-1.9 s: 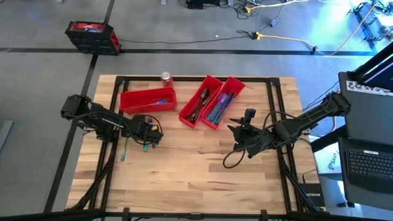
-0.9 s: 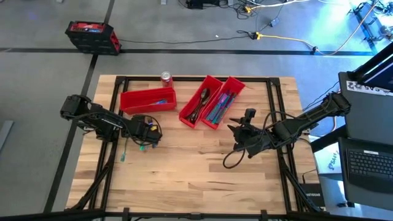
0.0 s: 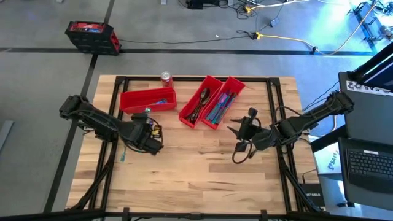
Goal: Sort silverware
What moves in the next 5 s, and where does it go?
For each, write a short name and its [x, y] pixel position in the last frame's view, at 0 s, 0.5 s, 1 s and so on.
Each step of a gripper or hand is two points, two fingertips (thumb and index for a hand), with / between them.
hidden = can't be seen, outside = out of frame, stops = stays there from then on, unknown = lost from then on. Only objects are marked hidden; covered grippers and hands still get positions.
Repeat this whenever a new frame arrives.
iridescent fork: [150, 125] [155, 112] [155, 108] [158, 107] [162, 102] [163, 98] stops
robot's left gripper: [146, 124]/[146, 124] [158, 105]/[158, 105] [156, 101]/[156, 101] [157, 103]/[157, 103] [162, 96]/[162, 96] [161, 91]/[161, 91] stops
robot's right gripper: [228, 126]/[230, 121] [223, 132]/[223, 127] [212, 140]/[210, 136] [199, 143]/[197, 137] [191, 127]/[191, 120] [186, 121]/[188, 114] [177, 117]/[179, 111] [177, 111]/[179, 105] [175, 112]/[176, 108] stops

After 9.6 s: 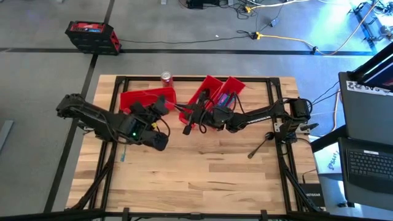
iridescent fork: [164, 101] [162, 94] [158, 88] [152, 87] [145, 88] [144, 89] [143, 91] [145, 93] [147, 95] [149, 98] [150, 100]
human hand: outside outside outside outside outside [180, 219]/[185, 214] [167, 214]/[176, 204] [163, 211]/[173, 200] stops
robot's left gripper: [162, 95]/[163, 94] [159, 96]/[164, 95] [153, 101]/[165, 104] [138, 107]/[147, 116] [138, 121]/[136, 137] [138, 128]/[130, 143] [149, 132]/[141, 144] [150, 137]/[143, 145] [153, 136]/[148, 143] [155, 132]/[151, 139] [156, 131]/[152, 138]
robot's right gripper: [175, 105]/[175, 105] [176, 101]/[176, 101] [171, 95]/[171, 95] [167, 90]/[167, 90] [156, 89]/[156, 89] [159, 86]/[159, 86] [158, 85]/[158, 85] [157, 83]/[157, 83] [158, 88]/[158, 88] [159, 94]/[159, 94] [159, 94]/[159, 94]

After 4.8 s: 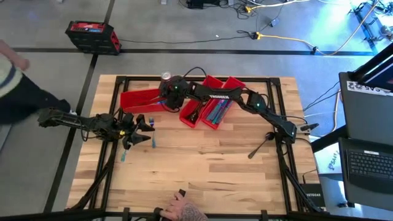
human hand: [160, 212]/[171, 201] [159, 212]/[170, 202] [161, 211]/[172, 201] [163, 209]/[175, 200] [166, 207]/[180, 198] outside outside outside outside outside outside
robot's left gripper: [156, 131]/[152, 138] [155, 132]/[152, 139] [155, 132]/[152, 139] [155, 132]/[152, 139] [156, 131]/[152, 138] [156, 132]/[153, 140] [155, 139]/[153, 145] [156, 137]/[155, 144] [155, 131]/[157, 138] [145, 125]/[152, 128] [151, 136]/[159, 137]
robot's right gripper: [159, 95]/[159, 94] [159, 94]/[159, 94] [160, 96]/[157, 92] [164, 95]/[160, 92] [169, 93]/[165, 89] [163, 98]/[160, 93] [158, 122]/[156, 116] [155, 127]/[154, 122] [158, 124]/[157, 119] [167, 123]/[165, 118] [171, 124]/[168, 119]

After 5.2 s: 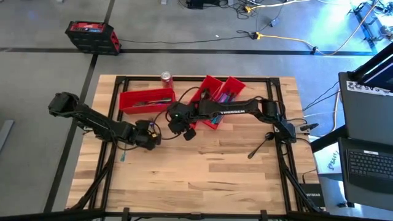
iridescent fork: [152, 133] [152, 133] [152, 133] [152, 133] [154, 133] [158, 135] [154, 115] [147, 101] [149, 97] [150, 97] [150, 101]
robot's left gripper: [150, 136]/[158, 137] [149, 133]/[157, 133] [149, 131]/[154, 131] [150, 129]/[152, 129] [153, 130]/[153, 130] [161, 131]/[161, 131] [161, 110]/[161, 110] [152, 97]/[152, 97] [154, 94]/[154, 94] [155, 98]/[155, 98] [153, 95]/[154, 98]
robot's right gripper: [174, 127]/[171, 122] [174, 126]/[171, 121] [175, 125]/[172, 120] [176, 125]/[173, 120] [176, 124]/[173, 119] [179, 108]/[176, 102] [183, 99]/[181, 94] [183, 100]/[181, 94] [182, 99]/[180, 93] [184, 100]/[183, 94] [185, 101]/[183, 94]

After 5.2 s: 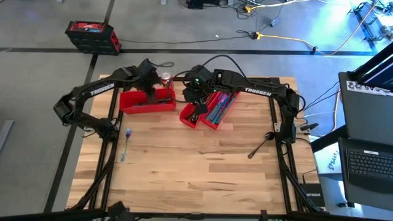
iridescent fork: [126, 145] [126, 145] [126, 145] [126, 145] [126, 145] [126, 145] [126, 145] [126, 145] [128, 146] [145, 148] [150, 148]
robot's left gripper: [152, 87]/[154, 91] [153, 99]/[154, 100] [136, 130]/[136, 130] [125, 149]/[125, 149] [122, 151]/[125, 152] [120, 153]/[125, 154] [123, 152]/[127, 152] [123, 151]/[123, 151] [124, 155]/[124, 155] [145, 158]/[145, 158] [145, 152]/[145, 152]
robot's right gripper: [185, 101]/[183, 95] [184, 101]/[182, 95] [184, 103]/[182, 97] [179, 105]/[177, 99] [179, 109]/[176, 104] stops

